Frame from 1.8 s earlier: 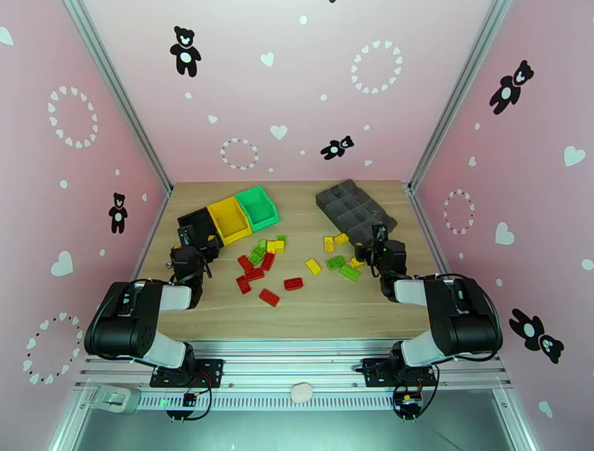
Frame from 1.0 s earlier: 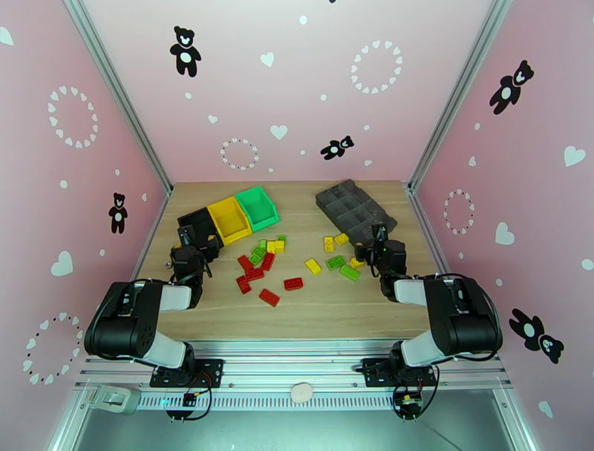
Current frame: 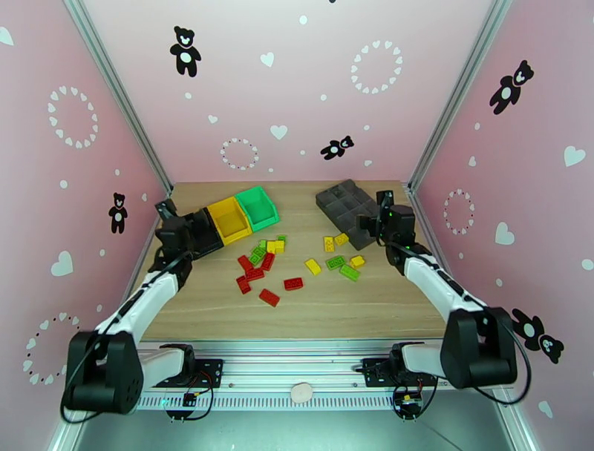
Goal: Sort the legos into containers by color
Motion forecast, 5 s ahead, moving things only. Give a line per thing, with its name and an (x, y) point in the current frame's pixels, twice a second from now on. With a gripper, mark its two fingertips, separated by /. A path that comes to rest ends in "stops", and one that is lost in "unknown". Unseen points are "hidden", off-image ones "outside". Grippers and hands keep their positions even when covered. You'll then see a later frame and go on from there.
long yellow lego brick: (313, 266) hidden hidden hidden hidden hidden hidden hidden hidden (256, 209) (252, 209)
left gripper: (178, 233)/(192, 233) (199, 245)/(211, 248) (219, 256)/(230, 264) (239, 268)/(249, 279) (234, 264)/(243, 274) (223, 259)/(234, 268) (220, 253)/(232, 261) (220, 246)/(231, 255) (220, 242)/(231, 251) (217, 247)/(228, 256) (221, 252)/(232, 261)
right gripper: (370, 226)/(384, 223) (349, 242)/(361, 235) (328, 257)/(338, 248) (306, 273)/(316, 261) (307, 271)/(318, 262) (309, 269)/(317, 263) (300, 255)/(307, 250) (286, 236)/(293, 230) (266, 216)/(273, 210) (254, 212)/(263, 205) (259, 217)/(268, 207)

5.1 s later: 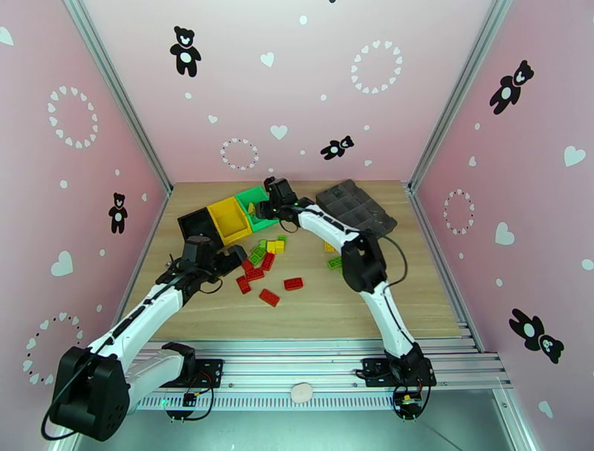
red lego brick: (293, 284) (293, 284) (293, 284) (293, 284) hidden hidden hidden hidden (233, 221) stops
left gripper: (222, 253)/(233, 263) (261, 261)/(268, 274) (280, 271)/(284, 284) (284, 270)/(287, 281) (267, 251)/(270, 261) (249, 233)/(253, 241) (237, 221)/(241, 229) (235, 218)/(235, 228) (230, 223)/(232, 234) (217, 243)/(226, 253) (207, 254)/(218, 262)
right gripper: (261, 218)/(270, 208) (309, 242)/(317, 231) (333, 268)/(341, 257) (340, 281)/(349, 270) (324, 277)/(332, 266) (307, 273)/(315, 262) (294, 271)/(302, 260) (285, 275)/(294, 263) (273, 289)/(281, 277) (266, 302)/(273, 291) (265, 297)/(270, 288)

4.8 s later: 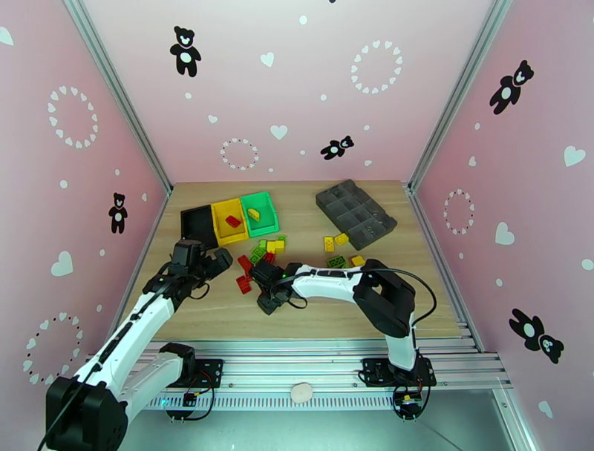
red lego brick: hidden hidden hidden (248, 238) (237, 221) hidden (223, 219) stops
left gripper: (208, 257)/(219, 265) (204, 249)/(216, 257) (196, 241)/(207, 247) (187, 235)/(199, 240) (182, 236)/(195, 241) (181, 240)/(193, 245) (184, 242)/(196, 248) (202, 247)/(213, 254) (228, 249)/(238, 258) (253, 247)/(262, 258) (252, 247)/(261, 258)
right gripper: (266, 302)/(272, 292) (262, 291)/(268, 282) (256, 271)/(262, 263) (245, 242)/(252, 235) (234, 224)/(241, 218) (226, 220)/(234, 215) (224, 223)/(234, 215) (240, 226)/(251, 217) (279, 235)/(290, 226) (324, 246)/(336, 238) (323, 246)/(335, 242)

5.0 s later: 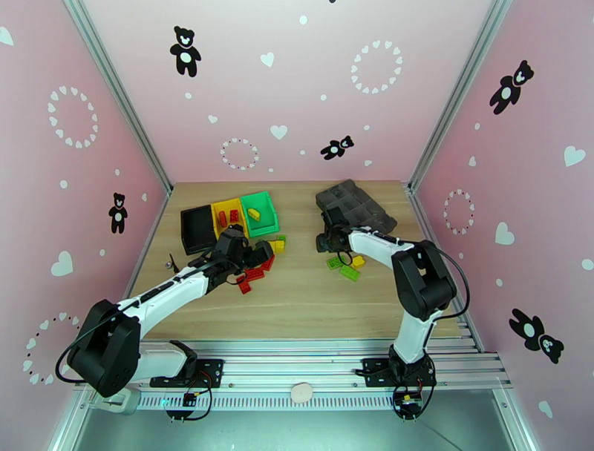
left gripper: (252, 247)/(261, 258) (250, 246)/(259, 258) (247, 246)/(257, 257) (234, 243)/(244, 253) (224, 239)/(235, 248) (220, 238)/(231, 246) (217, 237)/(228, 245) (224, 240)/(234, 249) (244, 248)/(254, 259) (260, 249)/(269, 261) (265, 248)/(273, 260)
right gripper: (323, 246)/(335, 242) (323, 246)/(334, 243) (324, 245)/(333, 243) (315, 246)/(324, 243) (286, 234)/(294, 231) (270, 225)/(280, 220) (259, 217)/(270, 211) (260, 219)/(272, 211) (306, 236)/(317, 228) (347, 254)/(358, 246) (353, 264)/(364, 255)

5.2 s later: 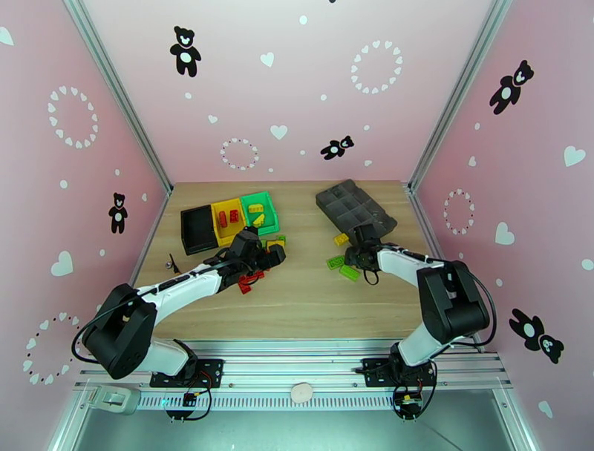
left gripper: (265, 248)/(273, 260) (265, 248)/(273, 260) (253, 238)/(262, 250) (226, 229)/(238, 238) (224, 234)/(235, 242) (228, 238)/(239, 246) (237, 243)/(247, 252) (239, 247)/(249, 257) (235, 252)/(245, 262) stops
right gripper: (352, 265)/(362, 257) (353, 262)/(360, 255) (332, 256)/(339, 249) (281, 236)/(289, 229) (260, 221)/(267, 214) (262, 223)/(270, 214) (272, 226)/(281, 216) (277, 234)/(286, 224) (276, 244)/(284, 233) (275, 250)/(283, 239) (275, 250)/(282, 240)

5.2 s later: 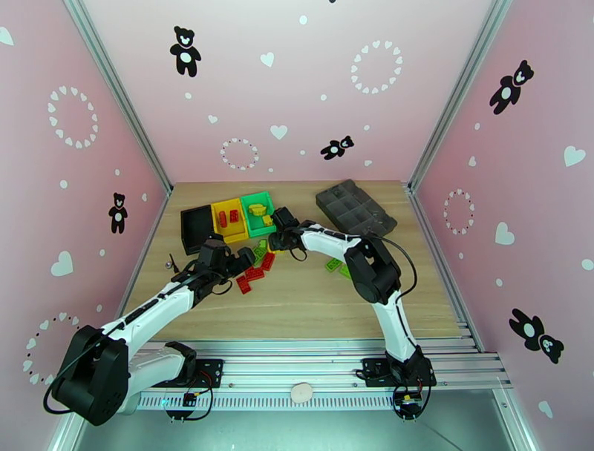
small yellow lego brick: (279, 246) (284, 248) (289, 249) (291, 249) (291, 249) hidden hidden (257, 222) stops
left gripper: (233, 254)/(243, 264) (233, 255)/(244, 265) (234, 255)/(244, 265) (233, 254)/(243, 265) (230, 251)/(240, 261) (229, 229)/(240, 238) (217, 222)/(228, 229) (217, 226)/(228, 234) (216, 233)/(228, 241) (228, 241)/(239, 249) (230, 248)/(241, 257)
right gripper: (275, 250)/(281, 240) (281, 251)/(287, 241) (287, 252)/(293, 241) (289, 252)/(294, 242) (289, 252)/(293, 244) (285, 240)/(291, 233) (267, 222)/(273, 214) (259, 216)/(267, 206) (264, 223)/(272, 212) (275, 240)/(283, 230) (277, 251)/(285, 242)

